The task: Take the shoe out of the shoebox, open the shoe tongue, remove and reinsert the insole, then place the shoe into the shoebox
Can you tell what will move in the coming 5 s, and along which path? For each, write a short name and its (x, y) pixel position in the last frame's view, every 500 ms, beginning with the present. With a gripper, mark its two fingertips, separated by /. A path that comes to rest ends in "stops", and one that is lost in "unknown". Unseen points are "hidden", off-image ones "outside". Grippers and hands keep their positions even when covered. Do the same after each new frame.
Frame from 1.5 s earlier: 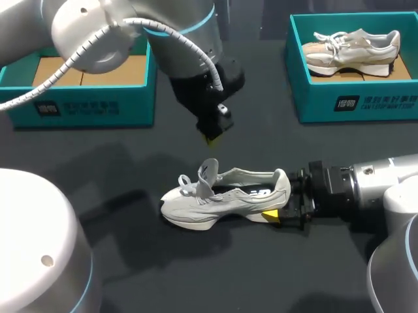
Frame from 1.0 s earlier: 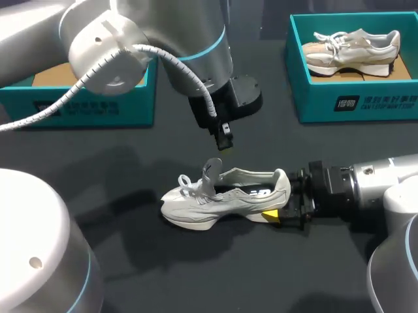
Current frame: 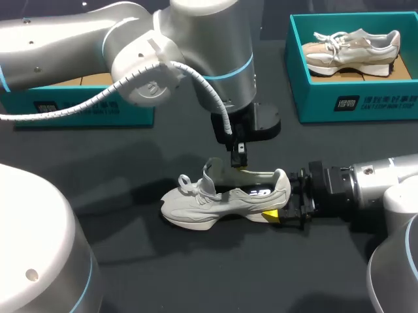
blue and black insole: (226, 198) (226, 198) (226, 198) (226, 198) (227, 199) (227, 198) (227, 197) (227, 193) (230, 187) (234, 181) (242, 179)
robot's left gripper: (242, 170)/(242, 170) (246, 183)/(246, 183) (246, 194)/(246, 194) (244, 199)/(244, 200) (248, 199)/(246, 211) (248, 199)/(248, 204) (246, 195)/(246, 196) (240, 185)/(240, 186) (240, 176)/(240, 177) (252, 170)/(252, 171) (267, 168)/(268, 172)

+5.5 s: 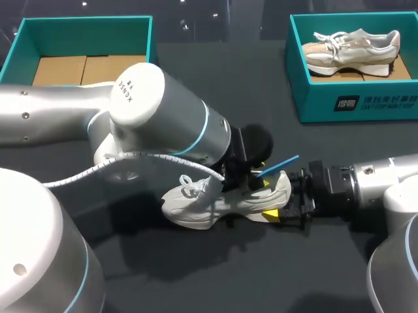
blue and black insole: (243, 179) (243, 179) (244, 178) (256, 165) (263, 147) (264, 123) (252, 114) (237, 119) (230, 131) (228, 140) (227, 141)
robot's left gripper: (261, 168)/(265, 185) (261, 171)/(266, 186) (268, 175)/(269, 177) (282, 163)/(282, 164) (281, 154)/(281, 156) (286, 116)/(287, 117) (272, 100)/(273, 100) (251, 97)/(251, 98) (247, 114)/(247, 114) (240, 120)/(240, 120) (240, 121)/(240, 122)

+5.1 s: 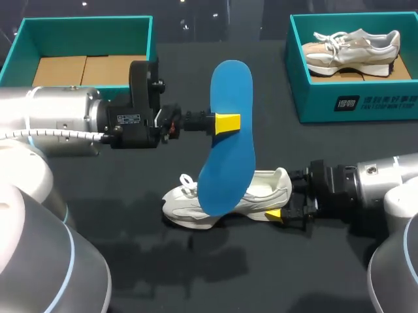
white sneaker: (227, 199) (227, 199) (227, 199) (227, 199) (227, 199) (227, 199) (227, 199) (227, 199) (227, 199) (225, 192) (224, 184)
robot's right gripper: (266, 215)/(267, 187) (278, 212)/(279, 184) (281, 211)/(283, 181) (282, 208)/(285, 179) (281, 206)/(282, 176) (276, 205)/(277, 175) (267, 195)/(267, 164) (252, 185)/(250, 155) (246, 189)/(244, 167) (243, 185)/(243, 183) (245, 177)/(245, 176)

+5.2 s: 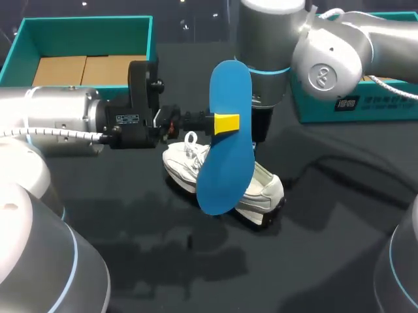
white sneaker: (223, 181) (228, 180) (230, 181) (233, 183) (235, 185) stops
blue and black insole: (227, 142) (227, 142) (227, 142) (227, 142) (227, 142) (227, 142) (227, 142) (227, 135) (224, 111) (229, 96) (222, 97)
robot's left gripper: (238, 121)/(238, 122) (238, 121)/(238, 122) (238, 121)/(238, 122) (238, 121)/(238, 122) (238, 121)/(238, 122) (238, 121)/(238, 122) (238, 121)/(238, 122) (239, 121)/(239, 122) (233, 101)/(233, 103) (241, 100)/(241, 103) (231, 109)/(231, 111)
robot's right gripper: (244, 174)/(245, 173) (250, 174)/(251, 173) (252, 181)/(254, 180) (250, 186)/(252, 186) (250, 192)/(251, 192) (246, 192)/(250, 192) (236, 176)/(261, 178) (247, 171)/(275, 175) (259, 146)/(284, 158) (266, 133)/(286, 148) (266, 114)/(280, 133)

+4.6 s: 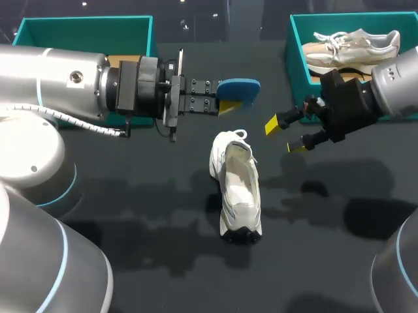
blue and black insole: (231, 93) (220, 98) (219, 101) (222, 104) (226, 106) (232, 106) (237, 106) (242, 106) (245, 106) (245, 105) (249, 112)
robot's left gripper: (242, 101)/(242, 103) (230, 109)/(229, 112) (235, 112)/(234, 114) (233, 112)/(233, 114) (236, 126)/(235, 128) (242, 126)/(242, 127) (247, 122)/(247, 123) (253, 122)/(253, 123) (255, 122)/(254, 123) (255, 123)/(255, 124) (239, 102)/(231, 124)
robot's right gripper: (266, 133)/(286, 148) (265, 111)/(279, 130) (266, 103)/(276, 124) (267, 96)/(276, 119) (266, 91)/(269, 117) (250, 93)/(252, 119) (244, 98)/(245, 115) (240, 101)/(241, 112) (240, 101)/(240, 109) (239, 105)/(239, 107) (242, 113)/(242, 115)

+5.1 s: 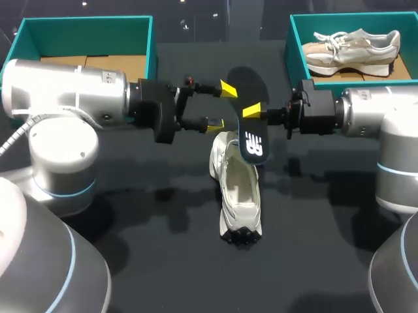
robot's left gripper: (235, 97)/(224, 123) (224, 79)/(211, 110) (236, 55)/(210, 81) (261, 51)/(224, 71) (270, 55)/(228, 65) (273, 62)/(230, 64) (276, 54)/(232, 59) (251, 62)/(210, 75) (228, 71)/(194, 89) (222, 70)/(196, 94) (220, 81)/(200, 105)

